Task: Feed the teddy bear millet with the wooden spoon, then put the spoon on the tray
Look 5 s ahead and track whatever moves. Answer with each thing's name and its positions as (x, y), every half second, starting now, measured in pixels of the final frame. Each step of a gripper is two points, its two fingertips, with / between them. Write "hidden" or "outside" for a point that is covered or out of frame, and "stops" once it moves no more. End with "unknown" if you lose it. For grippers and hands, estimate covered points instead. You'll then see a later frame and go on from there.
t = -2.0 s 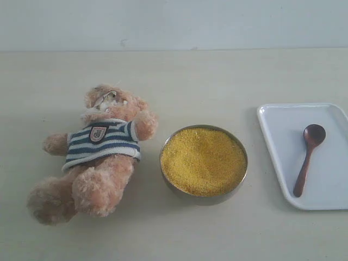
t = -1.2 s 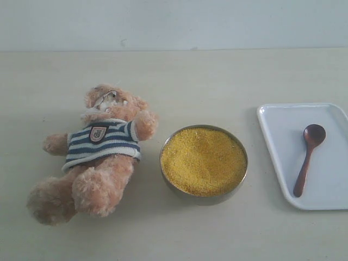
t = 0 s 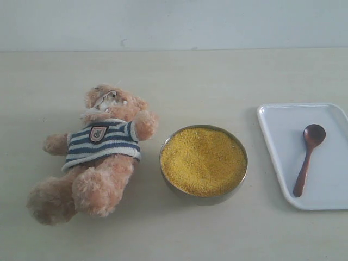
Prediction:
wooden spoon: (309, 156) (309, 156) (309, 156) (309, 156) (309, 156) (309, 156) (308, 156) (308, 157) (310, 158) (312, 159) (315, 159)
robot's right gripper: outside outside outside (293, 166)/(337, 163) (302, 175)/(326, 173) (287, 160)/(321, 162) (285, 176)/(318, 179) (295, 176)/(323, 179) (302, 183)/(322, 183) (308, 190)/(326, 192) (305, 177)/(324, 179)

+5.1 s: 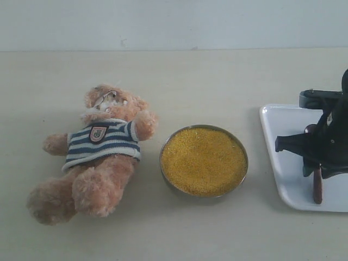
wooden spoon: (316, 159) (316, 159) (316, 159) (316, 159) (314, 159) (314, 157) (322, 147) (309, 127) (288, 143) (266, 159) (258, 153)
robot's right gripper: (305, 174)/(323, 176) (314, 181)/(332, 183) (310, 178)/(329, 180) (309, 176)/(327, 179) (306, 183)/(325, 185) (311, 183)/(319, 184) (326, 171)/(334, 170) (315, 151)/(323, 148) (295, 170)/(301, 163) (288, 184)/(294, 175) (281, 178)/(286, 169)

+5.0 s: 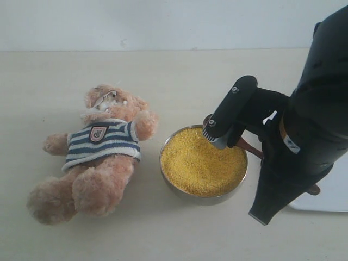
wooden spoon: (258, 153) (258, 153) (258, 153) (267, 164) (253, 149) (245, 138) (256, 142) (262, 147) (253, 157) (245, 163) (245, 165)
robot's right gripper: (281, 178)/(286, 169) (280, 178)/(285, 169) (280, 178)/(285, 169) (286, 181)/(290, 172) (268, 153)/(272, 144) (263, 154)/(266, 145) (263, 154)/(266, 145) (287, 160)/(290, 151) (279, 169)/(281, 160) (269, 174)/(270, 165) (269, 177)/(271, 168)

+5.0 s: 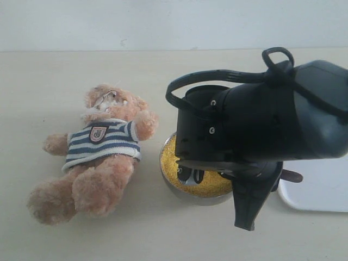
wooden spoon: (245, 165) (239, 168) (231, 169) (235, 173) (237, 173) (234, 170) (233, 168) (227, 168) (227, 160) (228, 153) (228, 152)
robot's left gripper: outside outside outside outside outside outside outside outside (7, 121)/(25, 119) (50, 141)/(85, 136) (59, 139)/(94, 127)
robot's right gripper: (269, 177)/(271, 168) (261, 181)/(263, 172) (253, 185)/(255, 176) (259, 189)/(262, 181) (259, 193)/(263, 184) (255, 190)/(261, 183) (251, 189)/(257, 182) (244, 191)/(250, 185) (243, 190)/(249, 184) (245, 178)/(251, 171) (245, 178)/(251, 171)

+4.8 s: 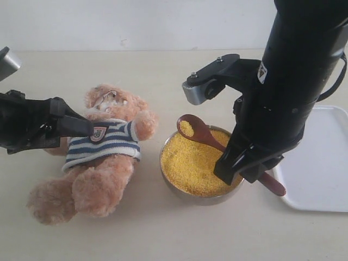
teddy bear in striped shirt: (97, 155) (97, 155) (97, 156) (96, 157) (92, 160) (86, 169) (89, 174) (94, 173) (95, 170) (91, 167) (74, 156)
robot's left gripper: (63, 141)/(95, 131) (63, 152)/(98, 140) (81, 148)/(114, 136) (95, 164)/(121, 154) (107, 170)/(121, 165) (89, 171)/(92, 170) (80, 168)/(98, 166) (72, 176)/(116, 169) (102, 185)/(121, 178) (94, 184)/(114, 179) (61, 174)/(78, 174)

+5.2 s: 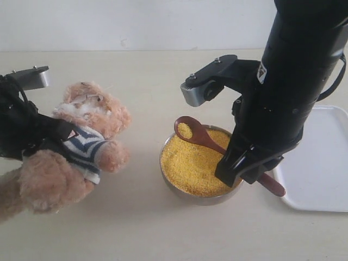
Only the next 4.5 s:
wooden spoon: (226, 153) (226, 153) (210, 139) (188, 118) (159, 115) (149, 118) (149, 113) (158, 119) (168, 127) (166, 126)
teddy bear in striped shirt: (69, 152) (73, 162) (75, 168) (77, 174) stops
robot's left gripper: (54, 167)/(71, 167) (54, 174)/(71, 175) (64, 185)/(81, 188) (69, 184)/(84, 188) (68, 180)/(82, 184) (69, 178)/(83, 182) stops
robot's right gripper: (244, 179)/(250, 172) (244, 179)/(250, 172) (239, 182)/(245, 176) (209, 141)/(216, 136) (160, 145)/(167, 140) (168, 146)/(174, 139) (172, 136)/(177, 127) (184, 145)/(188, 136) (192, 147)/(196, 138) (193, 141)/(196, 132)

